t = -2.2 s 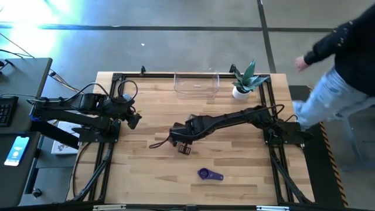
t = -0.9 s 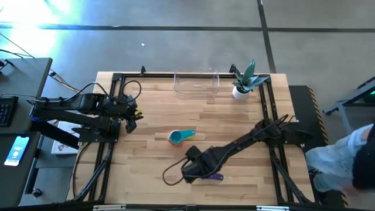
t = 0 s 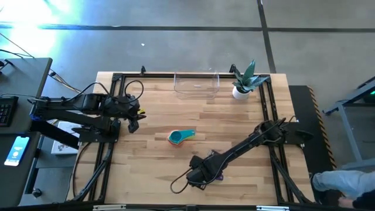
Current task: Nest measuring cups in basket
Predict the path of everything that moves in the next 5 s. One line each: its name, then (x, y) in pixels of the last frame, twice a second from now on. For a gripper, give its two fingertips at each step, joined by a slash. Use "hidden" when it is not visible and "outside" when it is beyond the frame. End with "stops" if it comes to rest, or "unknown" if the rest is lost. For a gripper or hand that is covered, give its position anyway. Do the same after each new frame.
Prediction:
purple measuring cup: (210, 175) (210, 175) (210, 175) (210, 175) (210, 175) (210, 175) (205, 175) (196, 158) (188, 133) (183, 131) (181, 132)
robot's right gripper: (204, 172)/(206, 168) (204, 173)/(205, 169) (200, 171)/(202, 167) (200, 171)/(202, 167) (202, 172)/(204, 168) (204, 172)/(205, 168) (204, 169)/(204, 169) (192, 155)/(192, 155) (184, 130)/(184, 130) (178, 129)/(178, 129) (175, 131)/(175, 131)

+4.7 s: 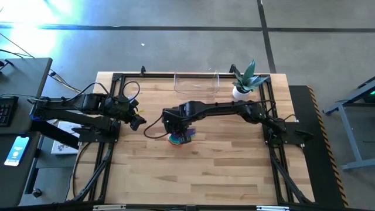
robot's right gripper: (177, 130)/(177, 130) (175, 131)/(175, 131) (174, 134)/(174, 133) (174, 133)/(174, 131) (177, 130)/(177, 127) (178, 131)/(178, 129) (173, 134)/(174, 132) (172, 140)/(174, 138) (171, 140)/(173, 138) (176, 135)/(177, 133) (188, 128)/(188, 126)

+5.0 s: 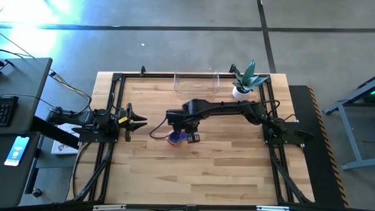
robot's right gripper: (188, 128)/(188, 126) (194, 131)/(194, 129) (196, 129)/(195, 126) (196, 132)/(196, 130) (189, 129)/(188, 121) (187, 133)/(185, 123) (186, 139)/(184, 129) (185, 142)/(183, 132) (185, 142)/(183, 132) stops

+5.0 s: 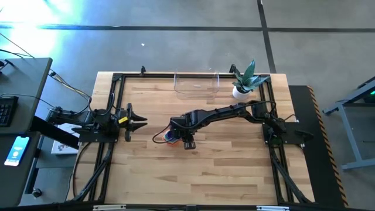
purple measuring cup: (178, 134) (176, 132) (174, 131) (172, 128) (171, 125) (169, 121) (169, 115) (169, 113) (171, 107) (182, 94) (197, 80)
teal measuring cup: (177, 135) (176, 133) (174, 132) (171, 129) (170, 126) (169, 123) (169, 116) (168, 114) (171, 108) (181, 96) (197, 81)
orange measuring cup: (176, 137) (175, 136) (173, 134) (171, 132) (170, 129) (169, 125) (169, 118) (168, 116) (171, 110) (181, 97) (196, 83)
robot's right gripper: (184, 139)/(183, 135) (183, 137)/(183, 133) (180, 137)/(180, 133) (178, 136)/(179, 131) (176, 133)/(177, 129) (174, 131)/(175, 127) (174, 123)/(176, 119) (173, 121)/(175, 117) (176, 114)/(178, 110) (184, 106)/(186, 102) (200, 89)/(202, 85)

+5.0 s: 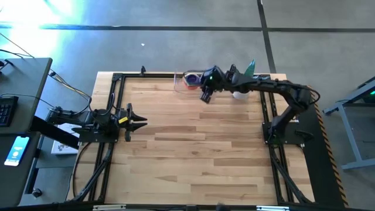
robot's right gripper: (200, 89)/(202, 85) (201, 86)/(203, 82) (202, 90)/(202, 87) (202, 91)/(203, 85) (197, 85)/(201, 78) (194, 97)/(198, 88) (216, 113)/(218, 105) (230, 122)/(230, 111) (231, 125)/(231, 115) stops

